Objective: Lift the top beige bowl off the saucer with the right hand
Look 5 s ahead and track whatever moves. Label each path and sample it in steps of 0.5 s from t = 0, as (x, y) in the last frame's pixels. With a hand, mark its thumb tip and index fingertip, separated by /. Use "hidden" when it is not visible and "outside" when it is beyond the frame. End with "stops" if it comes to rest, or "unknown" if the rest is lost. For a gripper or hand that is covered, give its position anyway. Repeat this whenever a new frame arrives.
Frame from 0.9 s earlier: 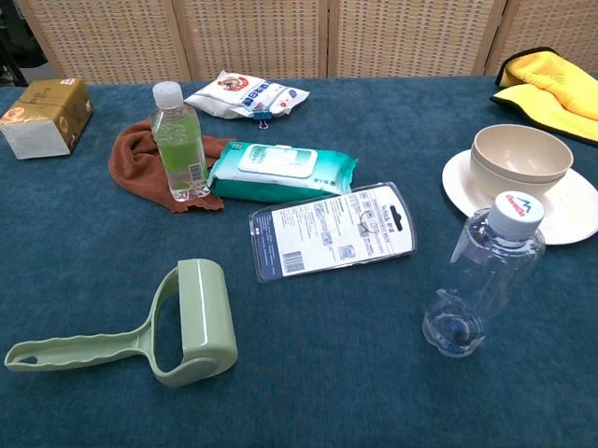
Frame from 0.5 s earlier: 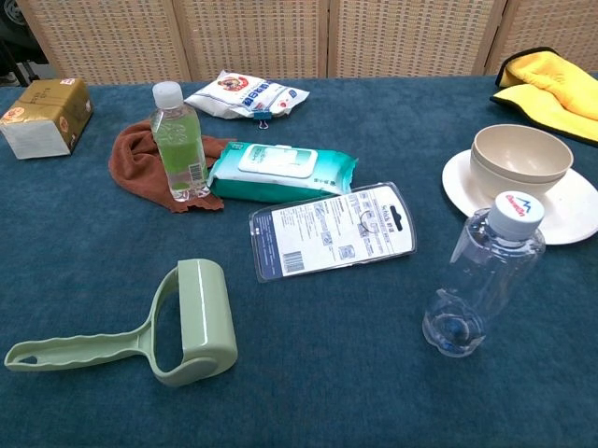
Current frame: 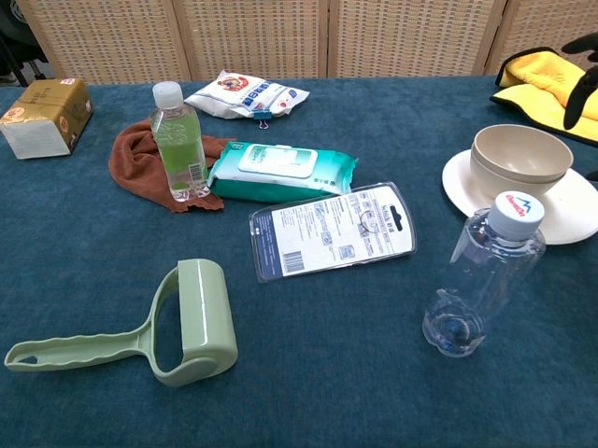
beige bowl: (520, 160) (520, 160) (520, 160) (520, 160) (522, 158) (527, 146) (535, 124) (576, 84) hidden hidden hidden
right robot hand: (587, 177)/(568, 127) (548, 177)/(538, 143) (548, 175)/(540, 155) (543, 183)/(537, 165) (538, 186)/(537, 172) (535, 182)/(541, 170) (547, 162)/(552, 148) (596, 121)/(596, 105) outside outside outside

